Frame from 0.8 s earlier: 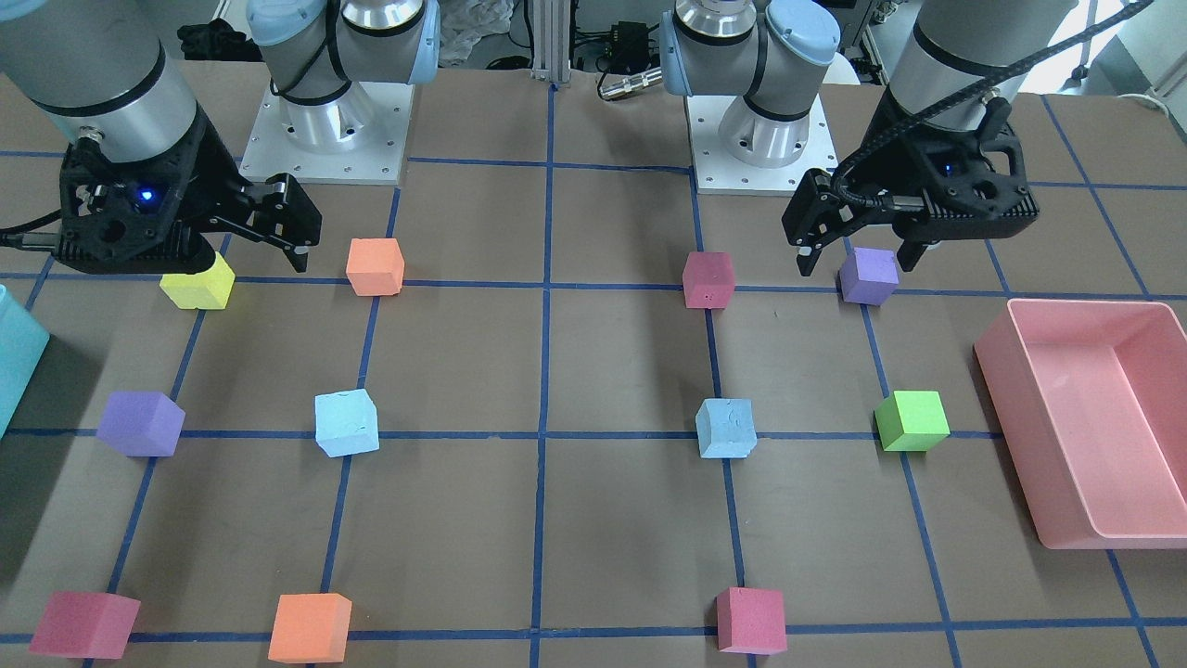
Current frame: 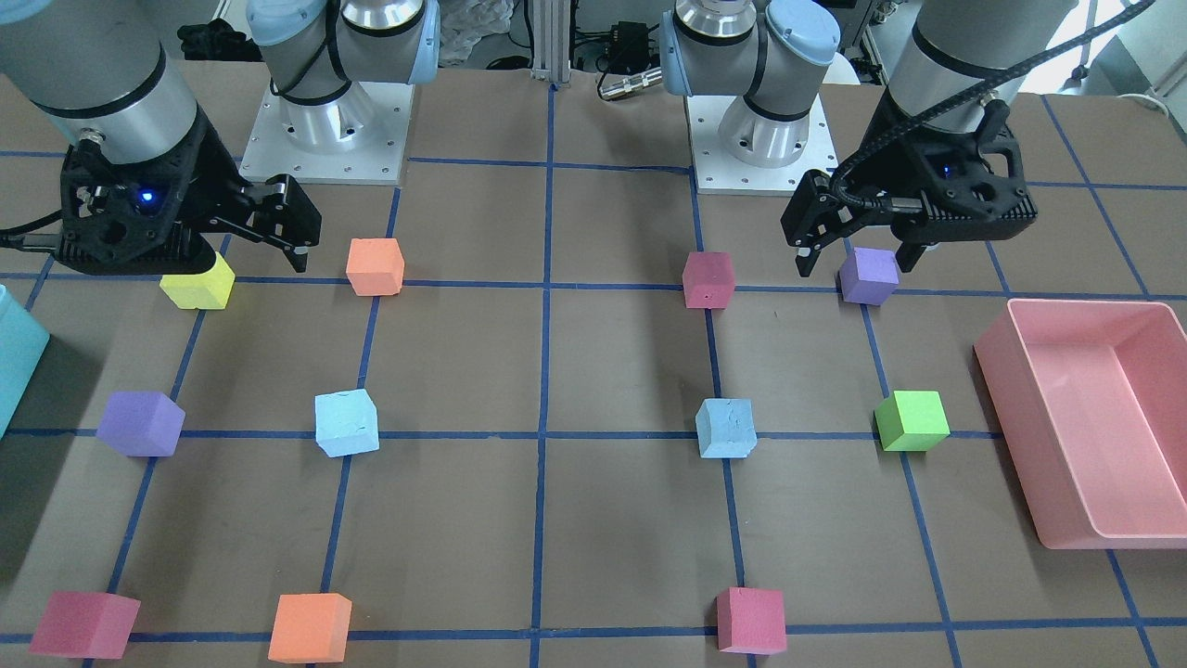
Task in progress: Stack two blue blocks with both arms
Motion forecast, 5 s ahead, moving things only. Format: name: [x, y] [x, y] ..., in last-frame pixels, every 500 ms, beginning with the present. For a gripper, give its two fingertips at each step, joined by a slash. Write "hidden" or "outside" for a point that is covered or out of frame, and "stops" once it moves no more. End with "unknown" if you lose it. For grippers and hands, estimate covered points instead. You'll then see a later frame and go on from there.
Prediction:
light blue block: [347, 421] [347, 421] [347, 421] [347, 421] [347, 421] [347, 421] [381, 432] [457, 457] [534, 481] [541, 474] [543, 467]
robot's left gripper: [896, 266]/[805, 270] [894, 266]/[803, 271] [856, 297]/[768, 299] [812, 368]/[736, 369] [782, 405]/[714, 406] [757, 420]/[693, 419] [753, 424]/[690, 423] [752, 426]/[690, 426] [749, 430]/[693, 429] [740, 436]/[703, 436] [744, 446]/[705, 446]
robot's right gripper: [302, 266]/[201, 267] [302, 273]/[201, 275] [327, 354]/[239, 357] [360, 407]/[285, 410] [377, 403]/[307, 407] [374, 415]/[314, 419] [385, 423]/[340, 426] [488, 455]/[443, 454] [555, 476]/[514, 472] [570, 467]/[530, 461] [564, 460]/[526, 453]

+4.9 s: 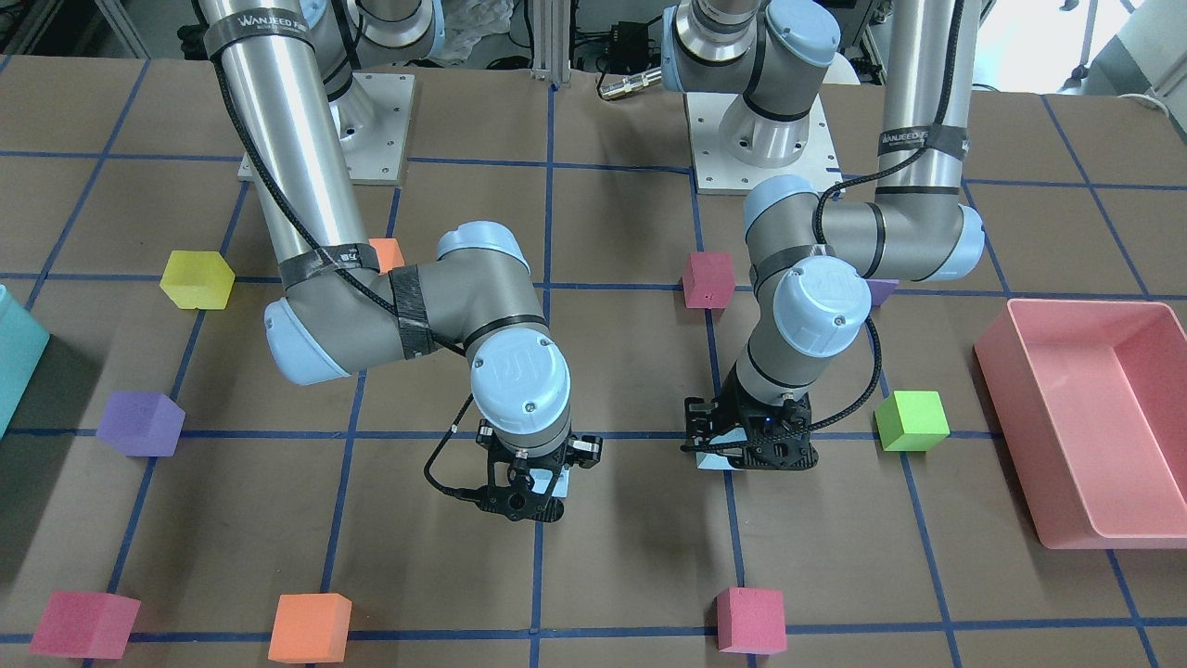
light blue block: [723, 440] [696, 442] [669, 443] [641, 445] [603, 446] [565, 447] [543, 447] stops
robot's left gripper: [743, 442]/[704, 442] [745, 453]/[706, 452] [731, 450]/[691, 450] [667, 446]/[626, 447] [598, 446]/[557, 447] [569, 452]/[528, 452] [567, 453]/[527, 453] [572, 455]/[521, 455] [588, 444]/[511, 443] [709, 378]/[623, 374] [851, 298]/[757, 290]
robot's right gripper: [565, 460]/[526, 454] [573, 461]/[516, 451] [558, 458]/[486, 445] [451, 427]/[369, 414] [374, 357]/[286, 350] [353, 328]/[264, 320] [352, 279]/[263, 274] [348, 273]/[257, 269] stops

